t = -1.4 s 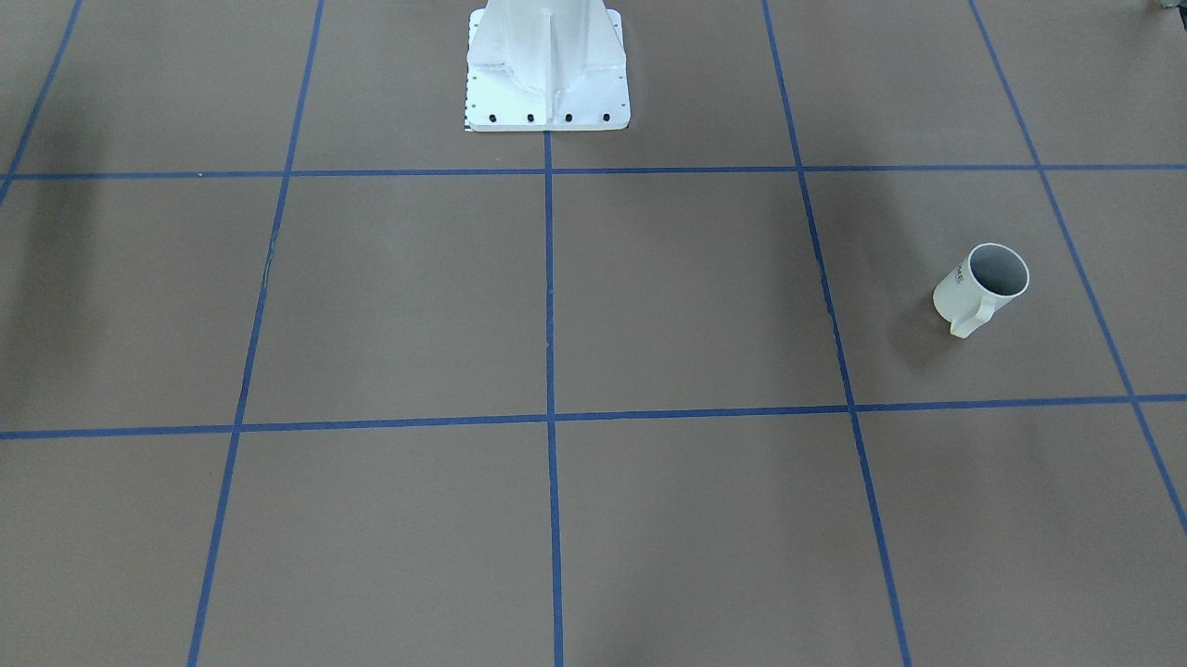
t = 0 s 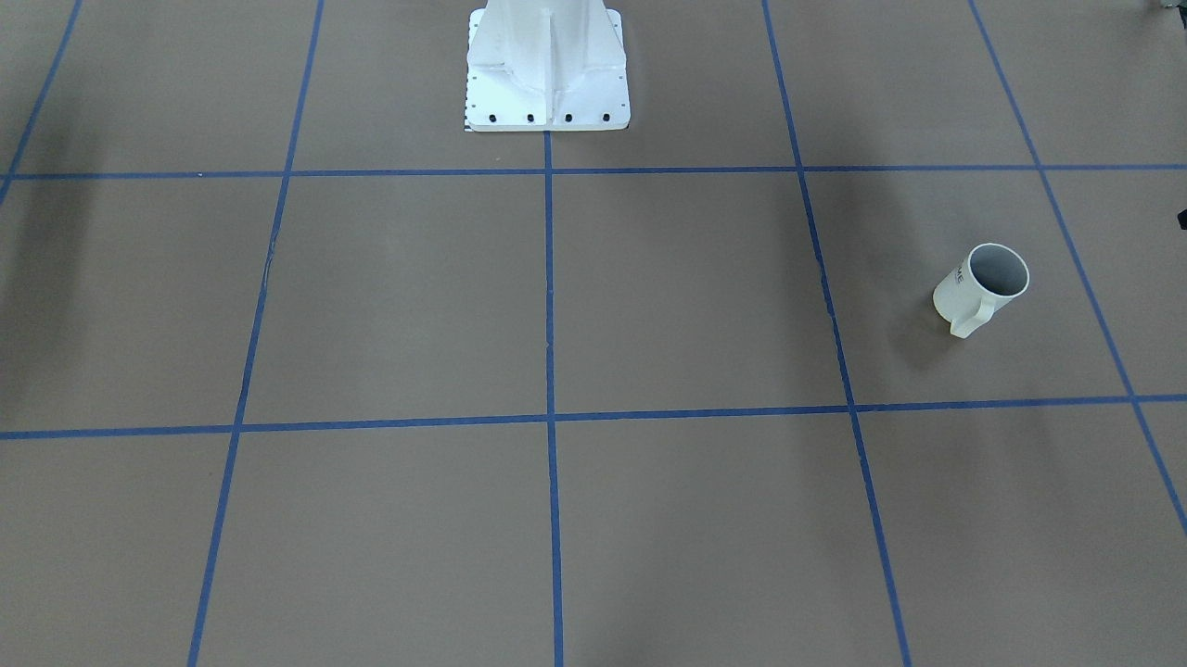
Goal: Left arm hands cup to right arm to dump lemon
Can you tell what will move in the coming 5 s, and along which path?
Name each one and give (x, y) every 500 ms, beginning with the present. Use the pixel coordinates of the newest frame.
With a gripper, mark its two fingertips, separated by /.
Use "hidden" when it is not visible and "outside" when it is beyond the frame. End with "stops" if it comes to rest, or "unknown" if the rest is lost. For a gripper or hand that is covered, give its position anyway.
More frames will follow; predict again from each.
white mug: (979, 289) (979, 289) (979, 289) (979, 289) (978, 287) (977, 285) (962, 286) (923, 292) (797, 294) (681, 297) (615, 305)
robot's left gripper: outside/(1183, 225) (1154, 265)/(1087, 251) (1107, 268)/(1044, 257) (1094, 271)/(1032, 260) (1066, 274)/(1007, 262) (1048, 276)/(1005, 266) (1015, 278)/(1013, 277) (970, 279)/(968, 279) (852, 277)/(850, 277) (712, 265)/(709, 266) (611, 265)/(609, 266)
robot's right gripper: outside outside outside outside outside outside outside outside outside (14, 312)/outside (121, 339)/(40, 376)

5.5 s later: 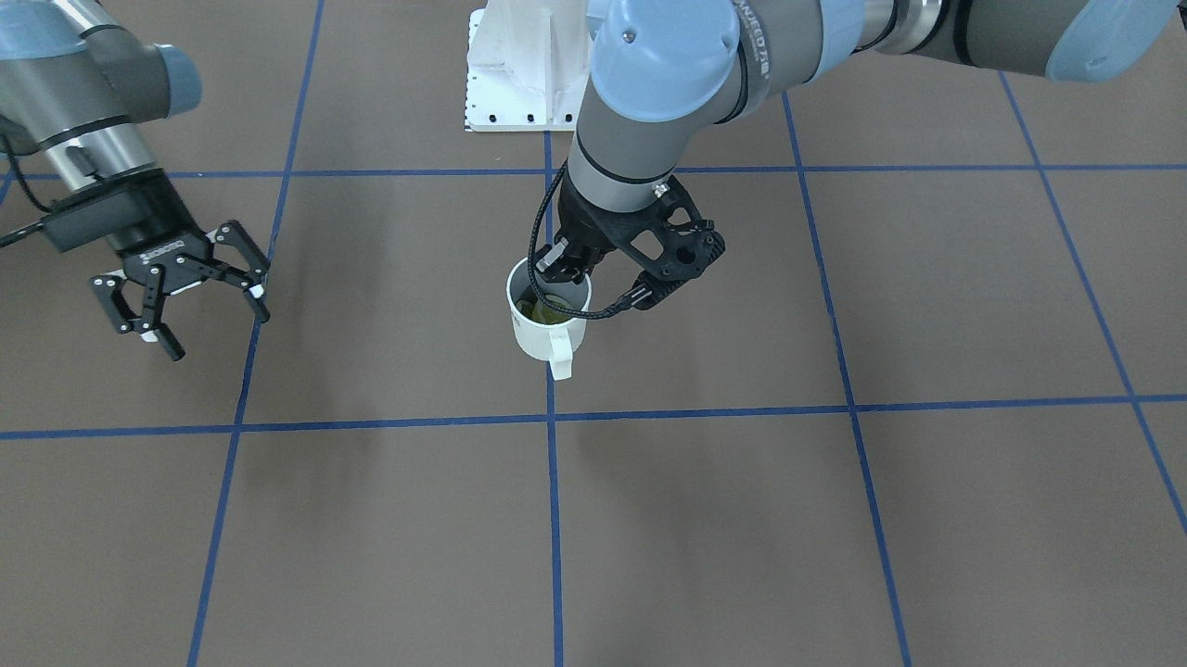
white mug: (547, 313) (539, 318) (525, 316) (506, 308) (491, 299) (485, 289) (479, 280) (474, 270) (471, 261) (468, 254) (451, 258)
yellow-green lemon slices: (545, 315) (537, 319) (524, 316) (505, 308) (492, 299) (486, 290) (481, 281) (476, 272) (473, 264) (469, 258) (453, 262)
robot's left gripper: (579, 274)/(577, 275) (562, 273)/(560, 275) (551, 278)/(549, 280) (531, 272)/(529, 275) (516, 256)/(514, 258) (508, 245)/(507, 247) (505, 239)/(503, 242) (500, 229)/(497, 231) (498, 223)/(496, 225) (495, 216)/(493, 218) (493, 212)/(490, 215)
robot's right gripper: (265, 319)/(186, 354) (389, 284)/(314, 314) (474, 252)/(401, 278) (504, 248)/(433, 272) (516, 247)/(444, 270) (516, 248)/(443, 272) (512, 250)/(438, 273) (510, 251)/(435, 274) stops

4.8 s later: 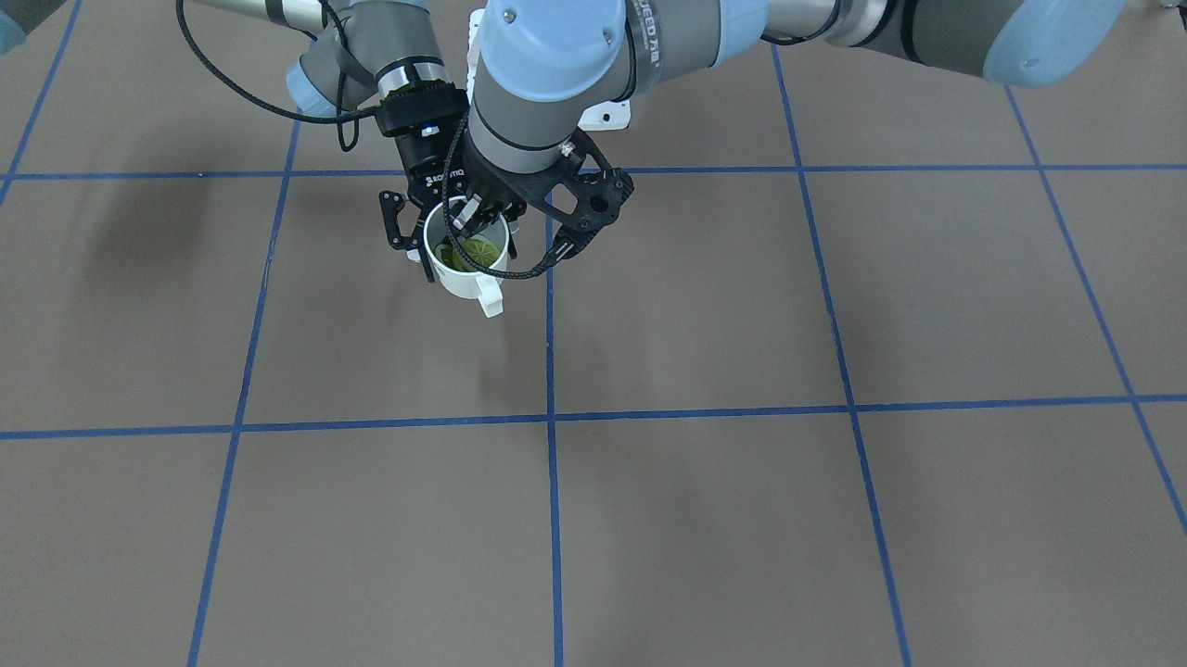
white mug: (466, 250) (429, 270) (393, 289) (336, 305) (176, 301) (16, 297) hidden hidden hidden hidden hidden
yellow-green lemon slices: (467, 254) (431, 274) (395, 293) (365, 309) hidden hidden hidden hidden hidden hidden hidden
robot's left gripper: (493, 213)/(491, 215) (497, 208)/(486, 220) (536, 197)/(482, 252) (588, 230)/(527, 287) (618, 254)/(558, 309) (635, 273)/(576, 327) (637, 279)/(579, 332) (632, 277)/(574, 331) (619, 270)/(558, 323) (612, 265)/(550, 317) (597, 254)/(532, 305)
robot's right gripper: (506, 256)/(432, 278) (503, 261)/(435, 281) (483, 277)/(414, 296) (373, 326)/(298, 340) (174, 341)/(93, 352) (16, 306)/outside outside outside outside outside outside

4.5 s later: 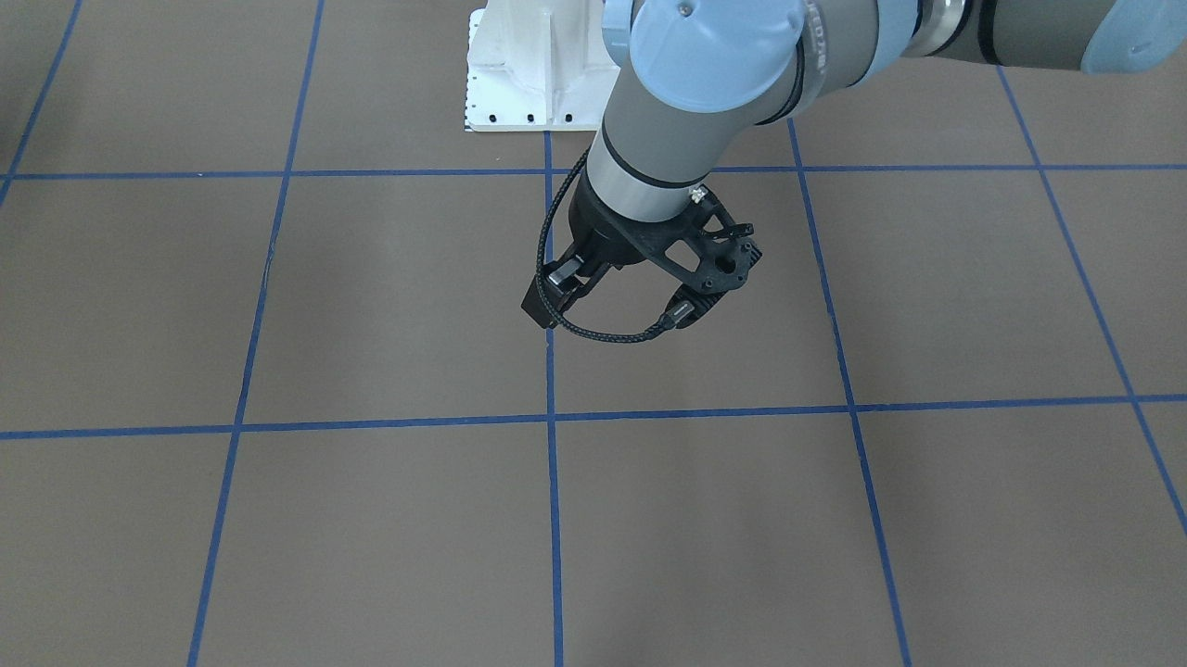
robot's left gripper: (611, 265)/(550, 317) (596, 253)/(531, 304) (587, 249)/(520, 299) (586, 246)/(517, 295) (588, 249)/(518, 298) (591, 252)/(521, 301) (590, 253)/(520, 301) (583, 251)/(514, 298) (587, 264)/(520, 312) (592, 283)/(524, 330) (581, 303)/(507, 341)
robot's right gripper: outside outside outside outside outside outside outside outside outside outside/(1, 387) (222, 402)/(187, 415)

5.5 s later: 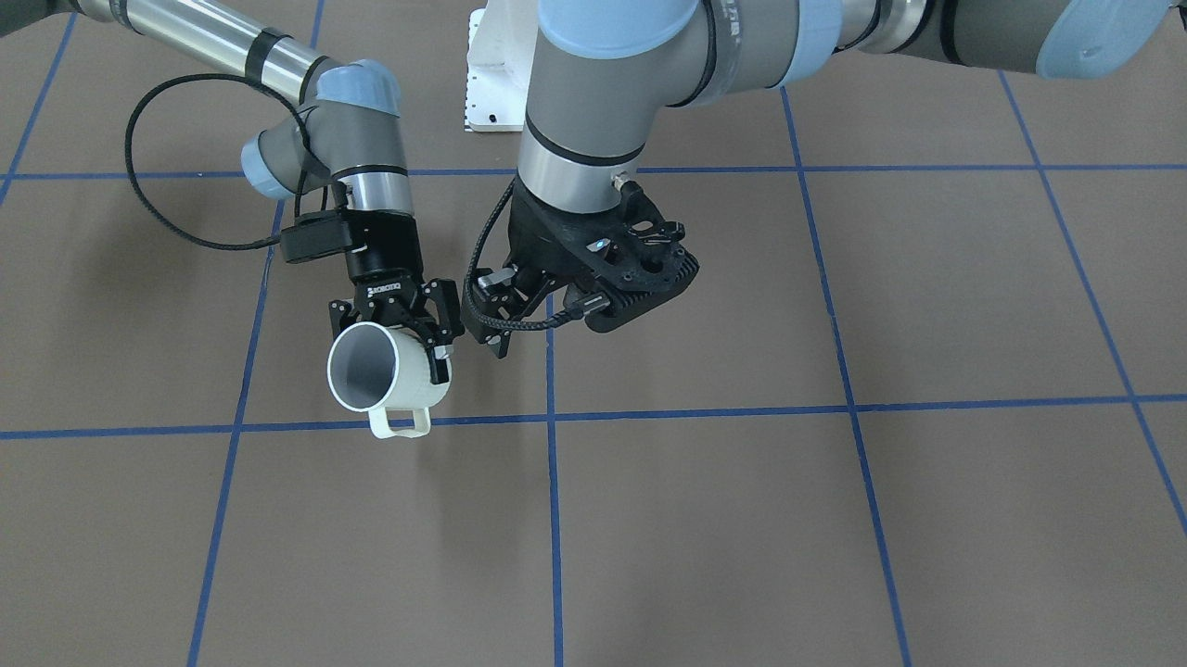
white mug: (386, 372) (414, 350) (442, 327) (470, 304) stops
robot's left gripper: (571, 313)/(499, 348) (565, 279)/(489, 301) (566, 262)/(495, 276) (555, 238)/(471, 254) (545, 259)/(463, 282) (537, 264)/(461, 288) (539, 268)/(475, 289) (535, 269)/(477, 287) (529, 265)/(474, 282) (523, 265)/(478, 279) (511, 270)/(491, 276)
robot's right gripper: (434, 380)/(374, 390) (496, 341)/(429, 354) (509, 323)/(440, 333) (510, 318)/(440, 326) (510, 307)/(440, 316) (508, 307)/(439, 316) stops

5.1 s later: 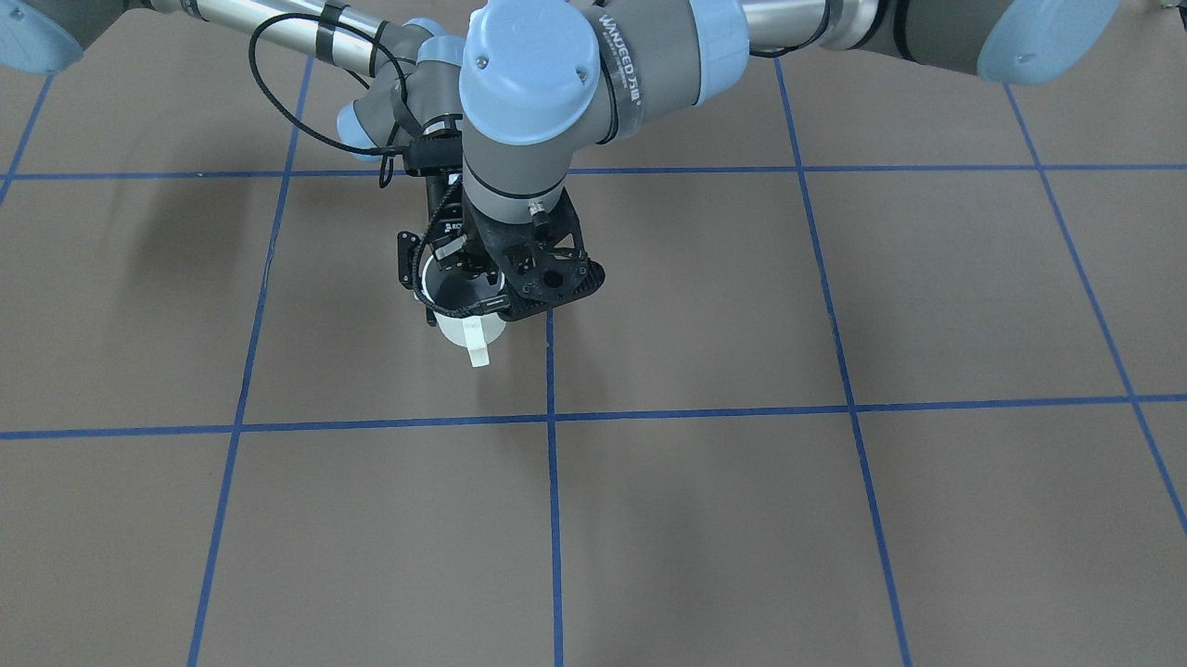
white mug: (467, 302) (464, 298) (461, 294) (544, 288) (658, 282) (771, 285) (884, 289) (949, 294) (967, 299) stops
robot's left gripper: (510, 271)/(492, 276) (503, 270)/(500, 271) (498, 262)/(495, 263) (524, 260)/(521, 261) (701, 254)/(698, 254) (869, 257)/(867, 257) (959, 272)/(956, 271) (1003, 275)/(1000, 274) (1030, 273)/(1005, 270) (1129, 274)/(1061, 266) outside/(1134, 275)
robot's right gripper: (502, 314)/(432, 321) (502, 315)/(430, 323) (503, 319)/(426, 326) (494, 336)/(420, 343) (445, 375)/(369, 395) (335, 408)/(258, 434) (198, 409)/(119, 444) (131, 405)/(48, 442) (123, 403)/(40, 440) (60, 397)/outside outside

